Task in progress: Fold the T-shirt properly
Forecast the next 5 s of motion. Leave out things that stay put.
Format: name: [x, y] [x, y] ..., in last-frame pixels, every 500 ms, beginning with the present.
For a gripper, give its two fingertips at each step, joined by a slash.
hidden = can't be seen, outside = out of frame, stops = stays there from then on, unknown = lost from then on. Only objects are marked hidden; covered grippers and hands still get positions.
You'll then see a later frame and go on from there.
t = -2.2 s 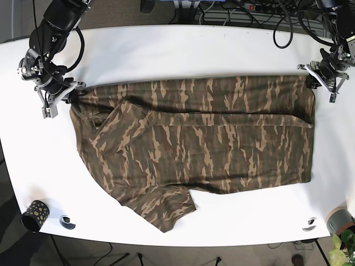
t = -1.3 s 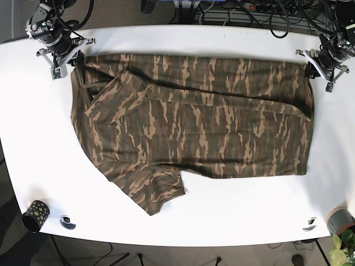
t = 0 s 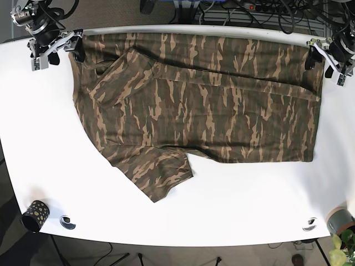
camouflage T-shirt: [190, 104] [190, 104] [191, 109] [192, 112] stops
robot's left gripper: [327, 78]/[310, 70] [312, 82]/[294, 74] [315, 79]/[298, 72] [316, 80]/[299, 74] [327, 93]/[309, 88] [333, 121]/[315, 117] [317, 147]/[299, 143] [312, 146]/[294, 141] [312, 143]/[294, 138] [316, 143]/[299, 139] [333, 153]/[311, 158]
robot's right gripper: [80, 60]/[58, 62] [108, 63]/[94, 67] [102, 79]/[91, 81] [78, 78]/[66, 80] [73, 82]/[61, 84] [76, 111]/[64, 112] [91, 149]/[80, 150] [100, 163]/[89, 162] [110, 161]/[99, 161] [119, 162]/[107, 163] [113, 161]/[112, 161]

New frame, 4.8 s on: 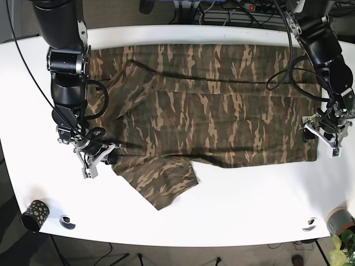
camouflage T-shirt: [192, 112] [192, 112] [192, 112] [192, 112] [192, 112] [191, 112] [189, 112] [187, 102] [184, 93] [183, 89] [183, 89]
robot's left gripper: [326, 145]/[307, 145] [333, 156]/[312, 163] [325, 153]/[305, 159] [310, 158]/[304, 160] [307, 159]/[307, 159] [313, 173]/[312, 173] [312, 167]/[311, 167] [315, 144]/[315, 144] [310, 120]/[307, 120] [321, 118]/[302, 113] [302, 126]/[282, 119]
robot's right gripper: [114, 162]/[111, 162] [113, 161]/[112, 161] [113, 161]/[112, 161] [113, 161]/[112, 162] [114, 162]/[112, 162] [109, 173]/[108, 173] [91, 166]/[89, 167] [84, 139]/[83, 139] [84, 108]/[82, 108] [95, 105]/[69, 110] [111, 130]/[88, 134]

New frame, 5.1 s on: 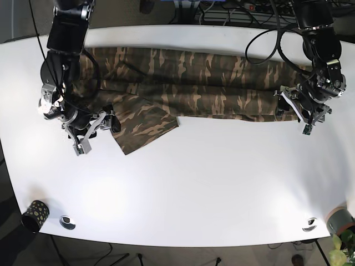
robot's left gripper: [300, 125]/[280, 118] [299, 111]/[280, 106] [299, 111]/[280, 106] [299, 112]/[280, 106] [299, 112]/[280, 107] [298, 112]/[280, 107] [299, 112]/[281, 107] [300, 115]/[282, 110] [301, 117]/[282, 112] [307, 126]/[287, 121] [313, 114]/[295, 112]
robot's right gripper: [115, 132]/[93, 136] [126, 133]/[105, 138] [138, 134]/[122, 137] [132, 133]/[131, 133] [104, 127]/[104, 127] [95, 103]/[94, 103] [92, 88]/[86, 89] [92, 93]/[75, 94] [120, 77]/[106, 78] [103, 84]/[90, 84] [103, 87]/[90, 87]

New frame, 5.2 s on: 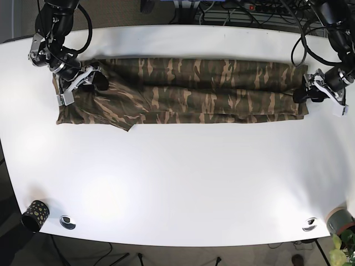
camouflage T-shirt: [179, 91] [179, 91] [170, 93] [162, 94] [153, 95] [151, 96] [149, 96] stops
robot's left gripper: [314, 104]/[297, 104] [308, 98]/[293, 100] [286, 97]/[284, 97] [263, 108]/[261, 107] [218, 110]/[216, 108] [209, 120]/[199, 113] [184, 117]/[172, 104] [179, 131]/[157, 113] [188, 129]/[168, 109] [207, 123]/[189, 109] [191, 126]/[176, 108]

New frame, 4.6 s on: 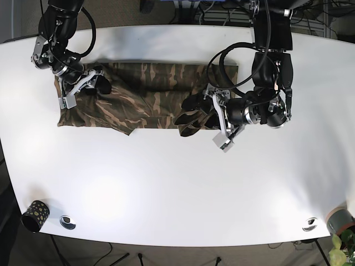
robot's left gripper: [206, 126]/[188, 111] [190, 126]/[176, 107] [201, 126]/[187, 106] [220, 147]/[204, 126] [238, 127]/[233, 123] [217, 110]/[212, 105] [184, 103]/[182, 97] [182, 124]/[176, 113] [158, 128]/[145, 104] [164, 128]/[151, 106] [171, 122]/[161, 104]

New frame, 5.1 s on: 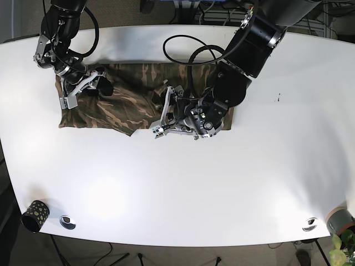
robot's left gripper: [171, 118]/[164, 105] [165, 118]/[163, 115] [163, 129]/[161, 127] [169, 141]/[158, 126] [166, 156]/[150, 136] [185, 132]/[179, 126] [155, 115]/[150, 109] [157, 134]/[152, 127] [167, 154]/[161, 149] [222, 125]/[217, 122] [220, 122]/[215, 118]
robot's right gripper: [108, 91]/[96, 91] [108, 91]/[96, 91] [109, 91]/[96, 91] [109, 91]/[96, 91] [109, 92]/[96, 91] [109, 92]/[96, 91] [109, 91]/[96, 91] [109, 91]/[96, 91] [109, 93]/[96, 93] [97, 115]/[80, 114] [58, 117]/[44, 109]

